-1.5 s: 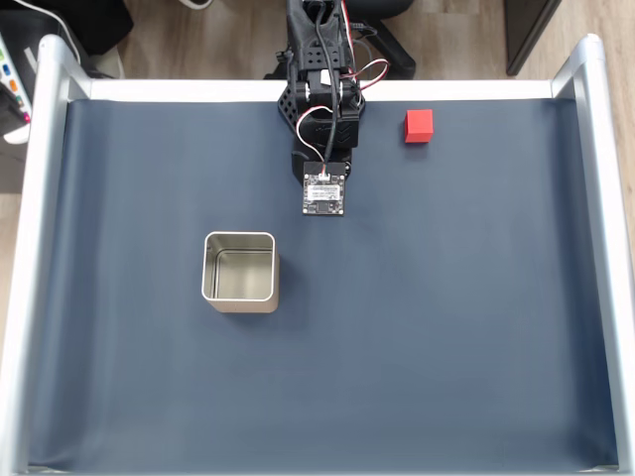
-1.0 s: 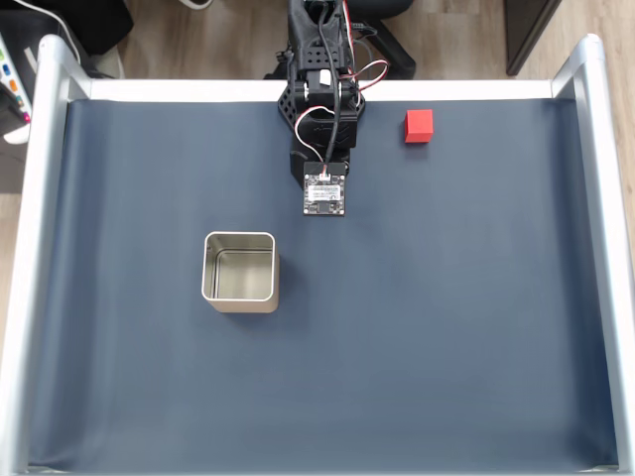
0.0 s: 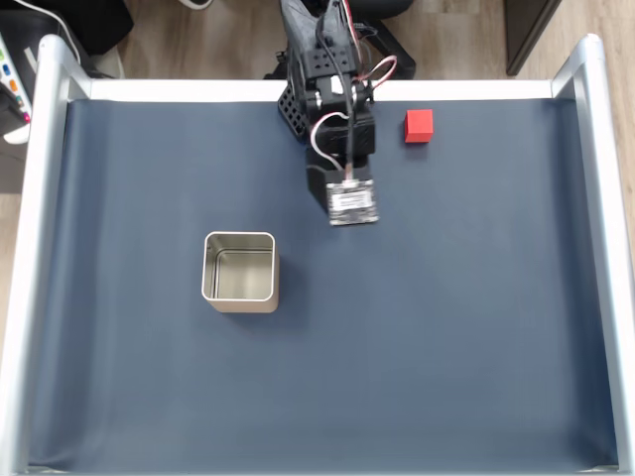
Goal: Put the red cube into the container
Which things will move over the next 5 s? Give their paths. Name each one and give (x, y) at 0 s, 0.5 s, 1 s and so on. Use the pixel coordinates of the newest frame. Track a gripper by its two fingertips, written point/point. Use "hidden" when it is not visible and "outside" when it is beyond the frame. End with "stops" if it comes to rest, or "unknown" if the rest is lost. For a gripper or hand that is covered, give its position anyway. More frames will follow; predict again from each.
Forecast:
red cube: (419, 126) (419, 126) (419, 126) (419, 126) (419, 126) (419, 126) (419, 126) (419, 126) (419, 126) (418, 129) (411, 184)
gripper: (339, 224)/(339, 224) (383, 179)/(383, 179) (412, 133)/(413, 132) (415, 121)/(422, 96) (400, 114)/(404, 87) (407, 119)/(411, 92) (411, 131)/(414, 104) (407, 134)/(411, 107) (411, 136)/(415, 113) (412, 141)/(416, 126) (412, 190)/(425, 179)

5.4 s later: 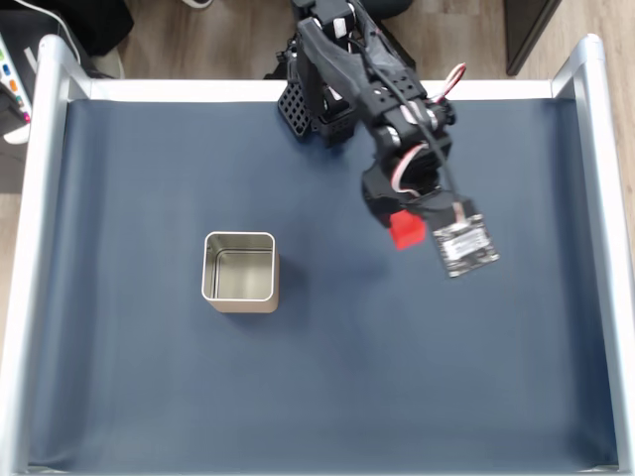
red cube: (406, 228) hidden (243, 258) (239, 267) (242, 276) (239, 279) (254, 283) (248, 284) (242, 285) stops
gripper: (391, 221)/(410, 214) (307, 246)/(328, 246) (232, 245)/(253, 249) (231, 261)/(250, 266) (232, 272)/(251, 277) (230, 276)/(249, 281) (229, 278)/(256, 286) (229, 278)/(261, 289) (227, 276)/(228, 276) (273, 293)/(273, 293) (324, 263)/(324, 263)

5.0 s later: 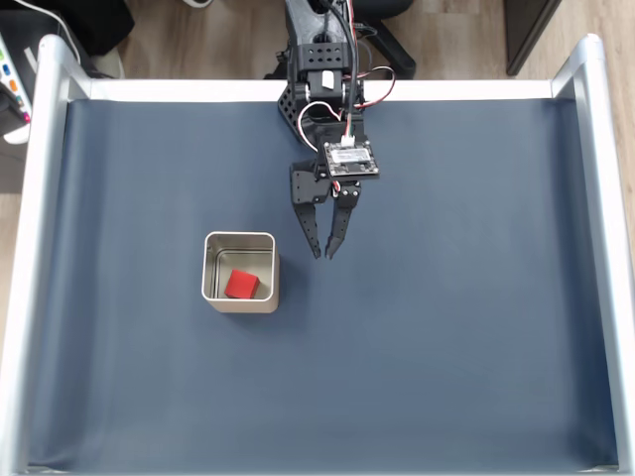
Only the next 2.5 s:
gripper: (324, 263)/(324, 263) (323, 249)/(323, 249) (324, 223)/(324, 223) (322, 201)/(322, 201) stops

